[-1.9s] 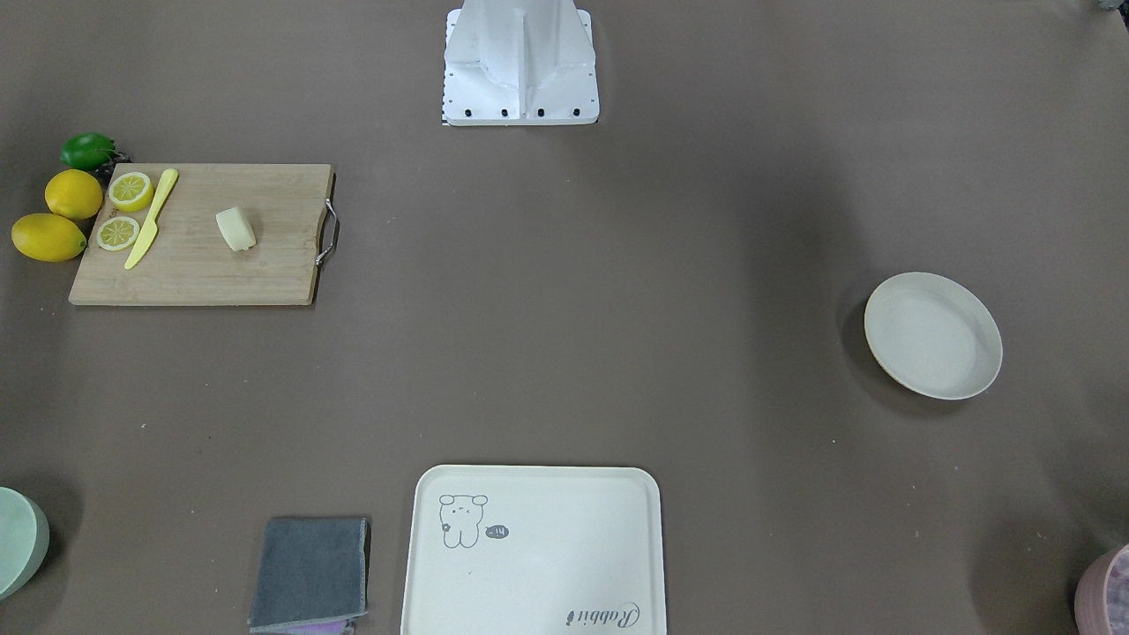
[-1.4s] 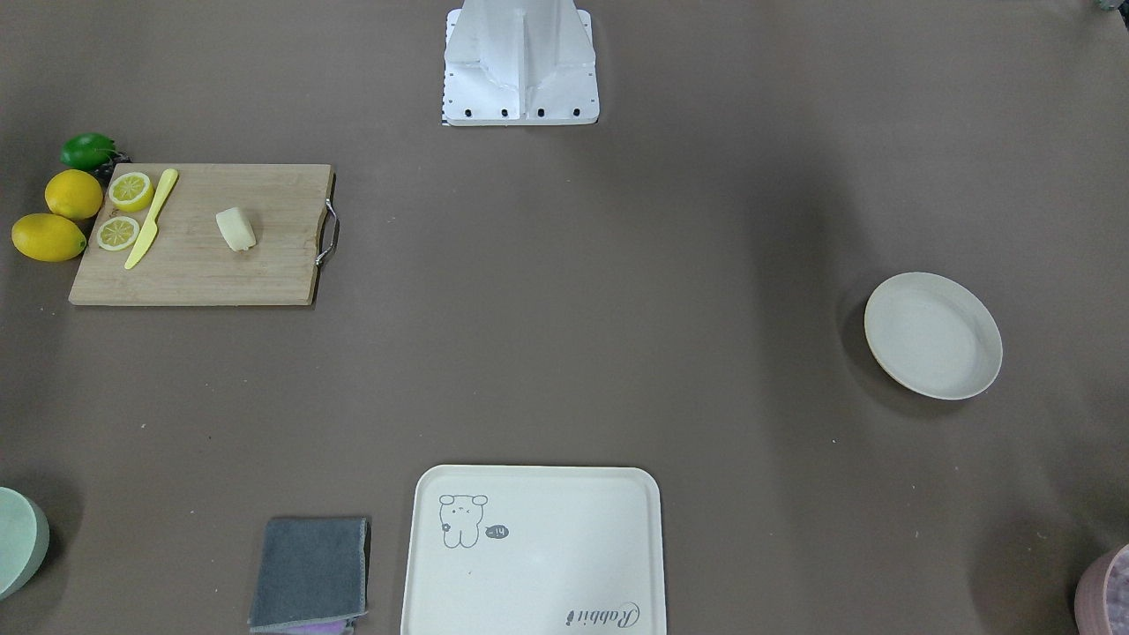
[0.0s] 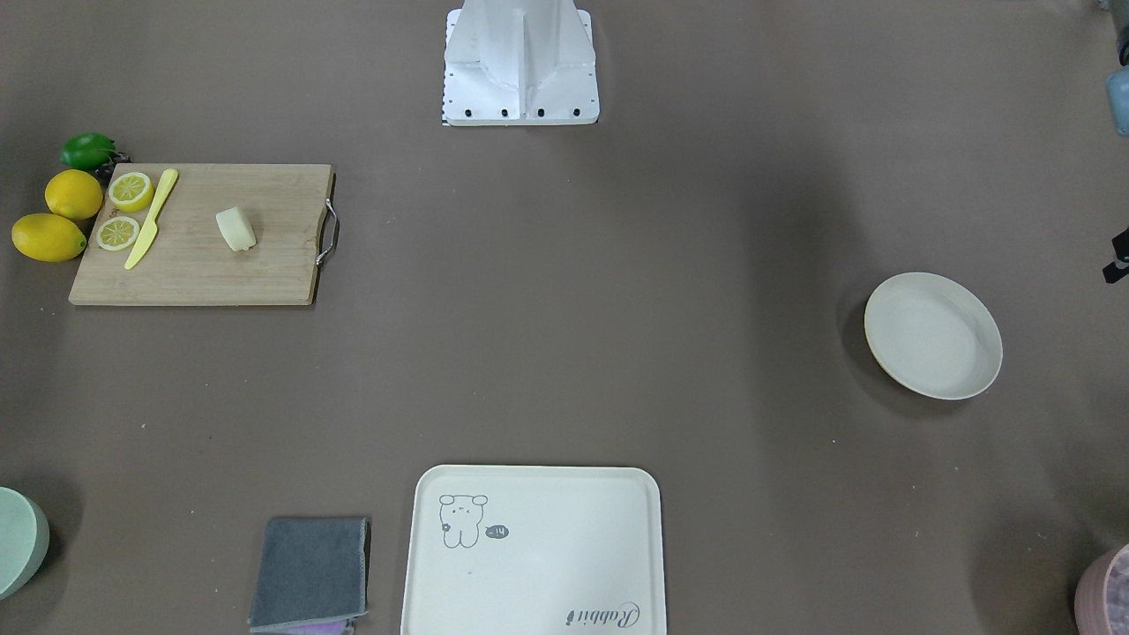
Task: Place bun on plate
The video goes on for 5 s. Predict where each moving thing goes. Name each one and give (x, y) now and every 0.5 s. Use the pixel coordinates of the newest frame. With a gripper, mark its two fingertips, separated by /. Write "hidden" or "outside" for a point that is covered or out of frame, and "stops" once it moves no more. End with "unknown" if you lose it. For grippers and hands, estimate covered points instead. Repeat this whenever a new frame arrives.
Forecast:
round white plate: (933, 335) (933, 335) (933, 335) (933, 335) (933, 335) (844, 334) (744, 333) (652, 329) (602, 314) (553, 298) (524, 290)
robot's left gripper: outside/(1108, 279) (1107, 319)/(1042, 306) (1045, 350)/(985, 337) (1019, 349)/(970, 338) (1006, 348)/(971, 340) (985, 348)/(980, 347) (901, 354)/(897, 354) (706, 322)/(704, 322) (609, 291)/(606, 291) (592, 289)/(589, 289) (588, 289)/(585, 288)
robot's right gripper: outside outside outside outside outside outside (7, 268)/outside (148, 233)/(76, 251) (236, 219)/(171, 238) (260, 214)/(199, 233) (257, 224)/(203, 240)

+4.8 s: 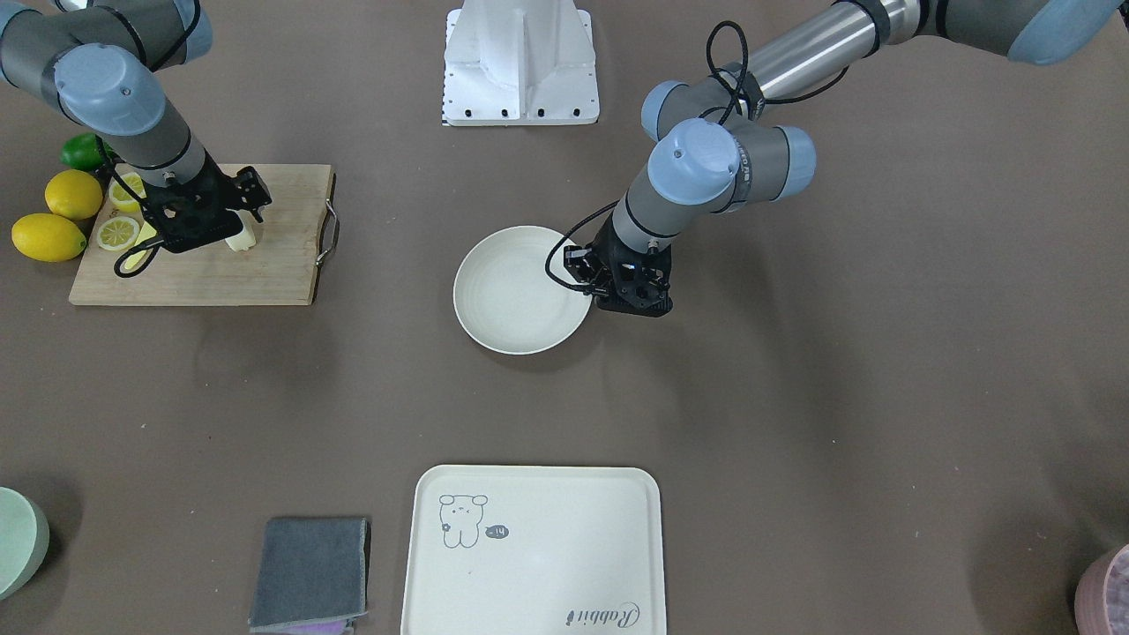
small pale bun: (235, 229) (236, 228) (236, 228) hidden hidden hidden hidden hidden (534, 312) stops
robot's left gripper: (589, 289)/(587, 288) (594, 289)/(577, 286) (645, 295)/(587, 287) (787, 300)/(728, 289) (907, 307)/(846, 293) (922, 308)/(860, 294) (928, 310)/(866, 297) (998, 316)/(932, 305) outside/(1073, 282) outside/(1089, 246) outside/(1089, 241)
robot's right gripper: (259, 220)/(202, 238) (251, 228)/(212, 239) (267, 234)/(260, 236) (398, 265)/(391, 267) (508, 312)/(503, 313) (535, 319)/(527, 320) (544, 306)/(496, 312) (392, 297)/(323, 307) (31, 339)/outside outside outside

